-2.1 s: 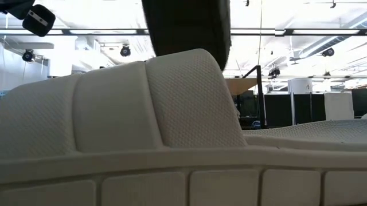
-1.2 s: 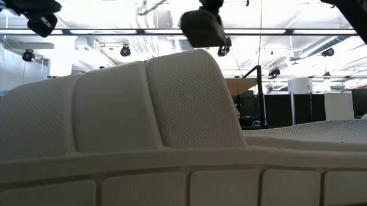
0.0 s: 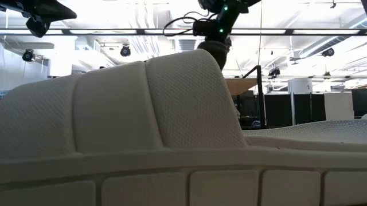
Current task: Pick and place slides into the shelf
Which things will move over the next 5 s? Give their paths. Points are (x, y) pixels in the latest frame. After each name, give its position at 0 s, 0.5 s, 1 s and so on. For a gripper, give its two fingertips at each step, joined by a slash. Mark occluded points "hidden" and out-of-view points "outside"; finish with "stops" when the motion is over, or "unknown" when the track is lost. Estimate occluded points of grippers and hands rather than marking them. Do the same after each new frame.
black slide sandal: (213, 56) (201, 59) hidden hidden hidden hidden hidden hidden hidden hidden hidden
robot's left gripper: (77, 18)/(77, 18) (77, 19)/(77, 19) (77, 19)/(77, 19) (77, 20)/(77, 20) (76, 21)/(76, 21) (75, 18)/(75, 18) outside outside (70, 3)/(70, 3) (47, 9)/(47, 9) (44, 9)/(44, 9)
robot's right gripper: (203, 62)/(203, 62) (195, 68)/(195, 68) (194, 71)/(194, 69) (192, 70)/(195, 67) (194, 71)/(198, 68) (201, 51)/(206, 50) (222, 50)/(222, 50) (224, 33)/(224, 33) outside outside/(169, 30) outside/(155, 12)

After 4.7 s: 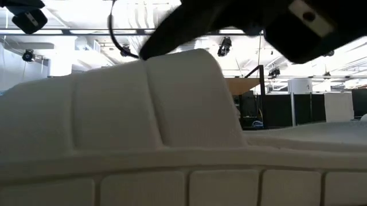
white slide sandal: (186, 145) (185, 145) (185, 145) (148, 144) (158, 120) (165, 116) (166, 112) (161, 88) (156, 105) (151, 121) (148, 131)
robot's left gripper: (43, 8)/(43, 8) (47, 17)/(47, 17) (50, 21)/(50, 21) (49, 19)/(49, 19) (47, 18)/(47, 18) (38, 14)/(38, 14) (35, 12)/(35, 12) (37, 18)/(37, 18) (34, 14)/(34, 14) (41, 32)/(41, 32) (52, 27)/(52, 27)
robot's right gripper: outside/(137, 48) (191, 1)/(251, 36) (156, 50)/(219, 93) (82, 76)/(124, 113) (140, 75)/(140, 76) (140, 116)/(141, 118) (142, 91)/(157, 103) (136, 69)/(154, 80) (153, 57)/(172, 68) (179, 50)/(180, 50) (219, 18)/(219, 18)

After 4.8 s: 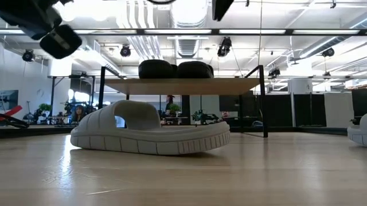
white slide sandal: (148, 131) (148, 131) (148, 131) (165, 131) (166, 130) (160, 130) (146, 129) (139, 129) stops
robot's left gripper: (46, 17)/(46, 17) (20, 70)/(20, 70) (65, 124)/(65, 124) (113, 135)/(113, 135) (114, 109)/(114, 109) (97, 60)/(97, 60) (90, 63)/(90, 63) (87, 65)/(87, 65) (85, 70)/(85, 70) (87, 62)/(87, 62) (87, 59)/(87, 59)
robot's right gripper: (216, 23)/(216, 23) (230, 26)/(230, 26) (219, 64)/(219, 64) (224, 99)/(224, 99) (228, 97)/(228, 97) (223, 143)/(223, 143) (181, 132)/(182, 132) (253, 96)/(254, 97) outside outside outside

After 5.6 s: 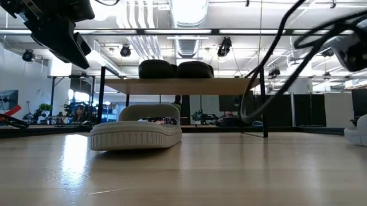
white slide sandal: (362, 131) (366, 129) (332, 83) (240, 98) (216, 116) (221, 121) (222, 122) (223, 126) (224, 131) (224, 129) (220, 129)
robot's left gripper: (88, 60)/(88, 60) (88, 60)/(88, 60) (89, 61)/(89, 61) (91, 61)/(91, 61) (90, 64)/(90, 64) (90, 64)/(90, 64) (88, 63)/(88, 63) (85, 63)/(85, 63) (80, 62)/(80, 62) (78, 69)/(78, 69) (76, 87)/(76, 87)
robot's right gripper: outside outside (328, 88)/(328, 87) (230, 94)/(230, 94) (207, 93)/(208, 91) (214, 99)/(217, 96) (247, 81)/(250, 81) (208, 94)/(208, 95) (186, 112)/(186, 112) (284, 90)/(284, 90) (264, 130)/(264, 130)

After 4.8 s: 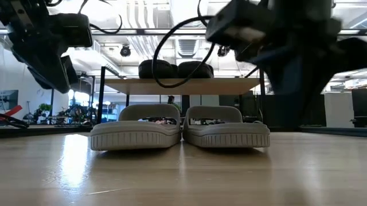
white slide sandal: (139, 129) (139, 129) (139, 129) (139, 129) (141, 129) (151, 128) (159, 126) stops
white slide sandal: (224, 129) (214, 129) (206, 128) stops
robot's left gripper: (69, 81)/(69, 81) (79, 100)/(79, 100) (90, 76)/(90, 76) (61, 55)/(61, 55) (90, 77)/(90, 77) (148, 127)/(148, 127) (164, 133)/(164, 133) (173, 67)/(173, 67) (122, 25)/(122, 25) (95, 14)/(95, 14) (93, 25)/(93, 25)
robot's right gripper: (290, 129)/(290, 129) (236, 128)/(236, 128) (281, 106)/(281, 106) (255, 112)/(255, 112) (270, 129)/(270, 129) (262, 125)/(262, 125) (254, 121)/(254, 121) (269, 123)/(269, 123) (224, 130)/(224, 130) (210, 147)/(210, 147) (206, 131)/(206, 131)

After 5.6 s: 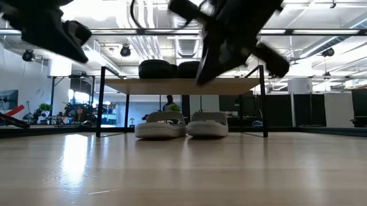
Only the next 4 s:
robot's left gripper: (86, 51)/(86, 51) (135, 99)/(135, 99) (164, 123)/(164, 123) (173, 121)/(173, 121) (180, 85)/(180, 85) (125, 49)/(125, 49) (73, 30)/(73, 30) (71, 30)/(71, 30) (70, 17)/(70, 17)
robot's right gripper: (197, 85)/(197, 85) (239, 39)/(239, 39) (240, 41)/(240, 41) (241, 42)/(241, 42) (244, 47)/(244, 47) (249, 98)/(249, 98) (209, 127)/(209, 127) (207, 126)/(207, 126) (174, 67)/(174, 67)

